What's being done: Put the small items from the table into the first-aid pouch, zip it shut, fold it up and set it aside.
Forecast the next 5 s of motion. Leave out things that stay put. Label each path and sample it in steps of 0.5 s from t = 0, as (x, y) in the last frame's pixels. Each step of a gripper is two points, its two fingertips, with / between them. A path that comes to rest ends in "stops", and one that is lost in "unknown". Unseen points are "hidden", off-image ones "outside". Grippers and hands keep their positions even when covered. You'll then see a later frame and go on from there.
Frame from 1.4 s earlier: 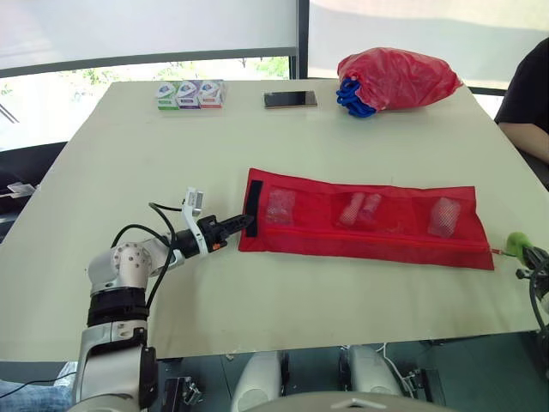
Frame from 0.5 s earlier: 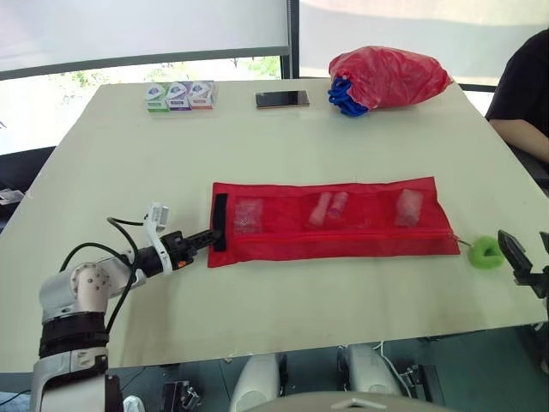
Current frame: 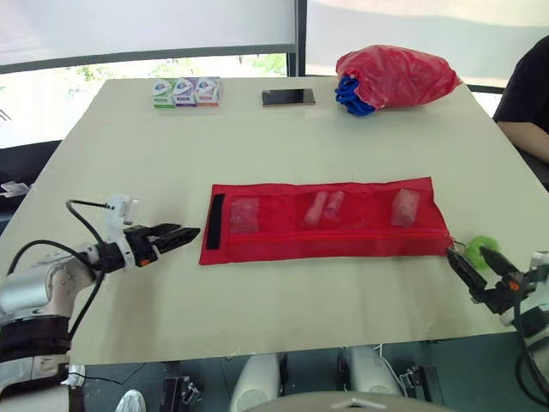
red first-aid pouch: (326, 221) (326, 221) (326, 221) (321, 219) (327, 219) (349, 221) (351, 222) (338, 224) (324, 226) (319, 226) (319, 225)
left gripper: (201, 229)/(184, 227) (235, 214)/(222, 233) (270, 198)/(260, 239) (290, 190)/(282, 244) (285, 190)/(278, 243) (281, 188)/(273, 240) (273, 188)/(271, 234) (262, 189)/(270, 227) (251, 190)/(268, 220) (247, 196)/(262, 218) (247, 205)/(254, 218)
right gripper: (447, 248)/(480, 247) (439, 246)/(470, 248) (430, 244)/(461, 248) (426, 242)/(442, 244) (444, 244)/(447, 242) (454, 225)/(455, 221) (438, 216)/(442, 205) (414, 223)/(425, 201) (389, 231)/(407, 198) (375, 235)/(395, 195) (368, 236)/(386, 193)

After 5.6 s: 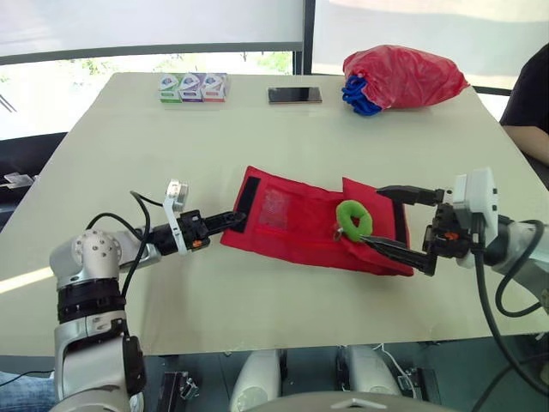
red first-aid pouch: (319, 224) (303, 231) (292, 222) (297, 216) (316, 220) (334, 224) (343, 227) (349, 231) (354, 230) stops
left gripper: (246, 215)/(244, 219) (229, 225)/(227, 228) (234, 204)/(231, 208) (261, 187)/(258, 191) (293, 197)/(290, 202) (339, 213)/(336, 217) (370, 226)/(367, 227) (384, 237)/(379, 232) (387, 241)/(382, 228) (388, 240)/(386, 234) (394, 247)/(392, 242)
right gripper: (359, 237)/(376, 191) (349, 223)/(356, 203) (338, 227)/(339, 223) (331, 235)/(332, 230) (361, 230)/(362, 227) (392, 237)/(409, 215) (404, 244)/(432, 209) (410, 244)/(440, 211) (412, 247)/(441, 214) (415, 253)/(445, 220) (429, 270)/(458, 237)

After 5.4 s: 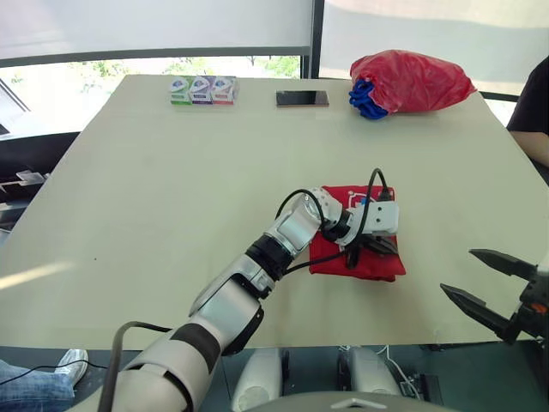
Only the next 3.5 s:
red first-aid pouch: (355, 233) (353, 233) (351, 233) (350, 232) (349, 232) (337, 226) (425, 171) (451, 157)
left gripper: (399, 253)/(397, 248) (389, 232)/(387, 228) (380, 211)/(377, 207) (347, 204)/(345, 188) (279, 218)/(279, 172) (268, 217)/(264, 164) (280, 213)/(275, 161) (284, 203)/(277, 155)
right gripper: (440, 284)/(468, 251) (440, 277)/(469, 245) (440, 270)/(470, 239) (425, 257)/(451, 232) (387, 237)/(405, 223) (355, 232)/(361, 234) (429, 180)/(433, 182) (453, 160)/(453, 164)

